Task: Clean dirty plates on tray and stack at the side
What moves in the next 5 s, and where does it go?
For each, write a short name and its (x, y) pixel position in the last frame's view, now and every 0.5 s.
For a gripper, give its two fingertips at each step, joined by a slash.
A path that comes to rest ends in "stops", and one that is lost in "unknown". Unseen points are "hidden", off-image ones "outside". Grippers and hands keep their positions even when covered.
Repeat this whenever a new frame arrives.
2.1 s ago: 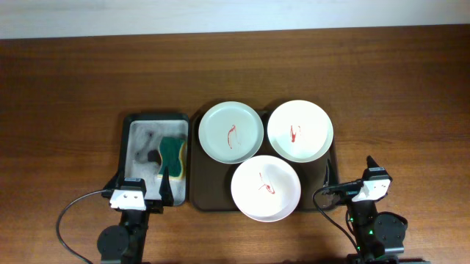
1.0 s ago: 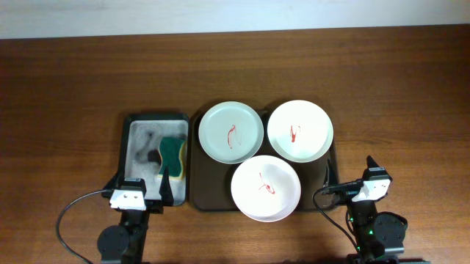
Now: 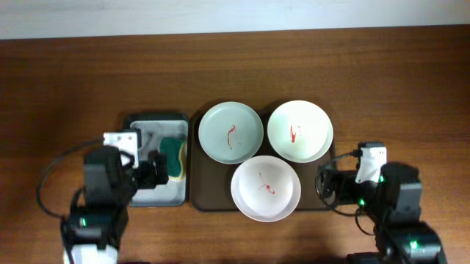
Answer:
green and yellow sponge: (172, 157) (172, 159) (170, 161) (170, 162) (170, 157) (165, 142) (159, 125) (154, 120) (199, 143) (265, 180) (253, 180)
robot's left gripper: (125, 156)/(164, 155) (150, 148)/(177, 146) (172, 159)/(172, 159) (167, 163)/(181, 163) (171, 162)/(171, 162) (166, 159)/(166, 159) (159, 139)/(159, 139) (151, 120)/(151, 120) (179, 155)/(179, 155) (274, 185)/(274, 185) (255, 173)/(255, 173)
robot's right gripper: (319, 166)/(355, 165) (306, 162)/(338, 159) (306, 162)/(337, 160) (306, 164)/(337, 161) (302, 174)/(319, 175) (291, 188)/(295, 189) (291, 190)/(291, 190) (291, 190)/(291, 190) (291, 189)/(291, 189) (291, 189)/(291, 189) (294, 192)/(294, 192)

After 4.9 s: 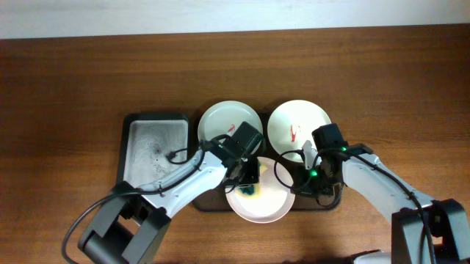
green and yellow sponge: (252, 180) (258, 181) (223, 172) (188, 164) (167, 158) stops
pale pink plate: (260, 190) (261, 190) (272, 176) (284, 161) (272, 142) (276, 136) (324, 139) (373, 143) stops
pale blue plate: (231, 132) (231, 132) (228, 130) (226, 127) (224, 126) (224, 126) (224, 126) (224, 126) (224, 126) (220, 136) (236, 176)
robot's left gripper: (250, 179)/(250, 179) (257, 183)/(257, 183) (215, 163)/(216, 163) (163, 151)/(163, 151) (165, 159)/(165, 159) stops
robot's right gripper: (293, 192)/(293, 192) (294, 192)/(294, 192) (295, 190)/(295, 190) (327, 157)/(327, 157) (307, 142)/(307, 142) (290, 140)/(290, 140) (386, 149)/(386, 149) (351, 125)/(367, 140) (253, 118)/(271, 112) (251, 133)/(251, 132) (263, 162)/(277, 161)

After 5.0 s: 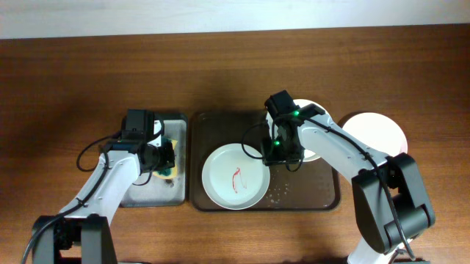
green and yellow sponge: (167, 158) (167, 158) (202, 152) (217, 151) (228, 153) (236, 157) (195, 152) (177, 152) (175, 156) (172, 160) (172, 161)
pale blue plate: (236, 176) (236, 176) (235, 171) (234, 168) (232, 166) (233, 167) (233, 167) (234, 167) (235, 167) (236, 167) (262, 148)
robot's left gripper: (165, 160)/(165, 160) (165, 160)/(165, 160) (187, 150)/(187, 150) (237, 165)/(237, 165) (215, 161)/(215, 161) (239, 161)/(239, 161) (204, 150)/(204, 150) (164, 163)/(165, 162) (166, 151)/(168, 151) (167, 168)/(175, 167) (158, 171)/(184, 167)
robot's right gripper: (263, 162)/(277, 161) (265, 167)/(272, 166) (264, 166)/(268, 166) (264, 164)/(264, 164) (262, 165)/(262, 165) (262, 167)/(263, 167) (262, 165)/(263, 165) (264, 169)/(270, 169) (265, 169)/(270, 169) (268, 169)/(268, 169) (298, 139)/(298, 139)

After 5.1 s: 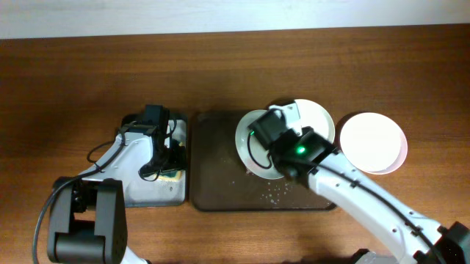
green and yellow sponge: (172, 161) (172, 161) (172, 161) (172, 161) (172, 161) (172, 161) (170, 162) (170, 161) (170, 161) (159, 147) (137, 120)
pale blue plate: (267, 144) (282, 124) (348, 125) (372, 142) stops
cream white plate: (302, 130) (302, 130) (302, 130) (299, 130) (288, 134) (257, 159) stops
robot's left gripper: (158, 171)/(184, 167) (157, 171)/(185, 166) (156, 171)/(185, 166) (156, 171)/(185, 166) (156, 170)/(185, 165) (156, 170)/(185, 165) (158, 150)/(184, 146) (158, 167)/(182, 164) (160, 153)/(181, 151) (170, 149)/(170, 149) (138, 122)/(138, 122)
robot's right gripper: (296, 138)/(296, 138) (288, 128)/(288, 128) (402, 149)/(402, 149) (332, 114)/(351, 119) (318, 145)/(318, 145) (285, 151)/(290, 151) (283, 154)/(283, 154) stops

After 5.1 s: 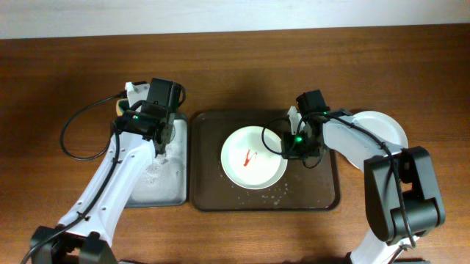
green and yellow sponge: (131, 112) (163, 124) (214, 142) (239, 157) (239, 156) (179, 138) (176, 145) (172, 153) (169, 158) stops
cream white plate: (254, 158) (253, 158) (252, 158) (250, 161) (250, 162) (254, 158) (287, 144) (320, 129) (351, 128) (373, 142) (374, 142)
robot's left gripper: (137, 124)/(137, 124) (152, 133)/(152, 133) (226, 139)/(226, 139) (230, 160)/(230, 160) (239, 159)/(239, 159) (178, 137)/(178, 137) (165, 157)/(167, 157) (155, 164)/(178, 161) (155, 170)/(176, 167) (152, 148)/(180, 145) (157, 145)/(178, 143)
robot's right gripper: (283, 155)/(283, 155) (283, 155)/(283, 155) (280, 157)/(280, 157) (280, 161)/(280, 161) (281, 162)/(281, 162) (285, 157)/(285, 157) (316, 127)/(316, 127) (317, 121)/(317, 120) (410, 144)/(410, 144) (369, 123)/(386, 135) (336, 122)/(351, 127)

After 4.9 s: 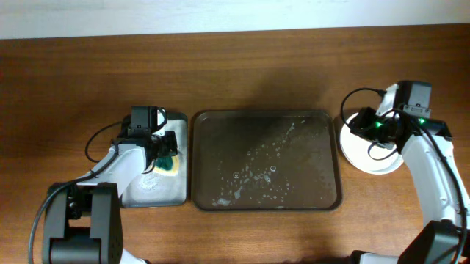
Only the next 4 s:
robot's left gripper: (167, 143)/(168, 143) (144, 187)/(178, 181) (133, 180)/(171, 178) (133, 180)/(171, 179) (133, 180)/(171, 179) (133, 180)/(171, 179) (127, 161)/(167, 164) (132, 165)/(171, 170) (132, 165)/(171, 170)
robot's right gripper: (350, 122)/(364, 129) (305, 155)/(338, 155) (324, 169)/(362, 165) (338, 166)/(379, 163) (331, 156)/(370, 152) (326, 161)/(363, 158) stops

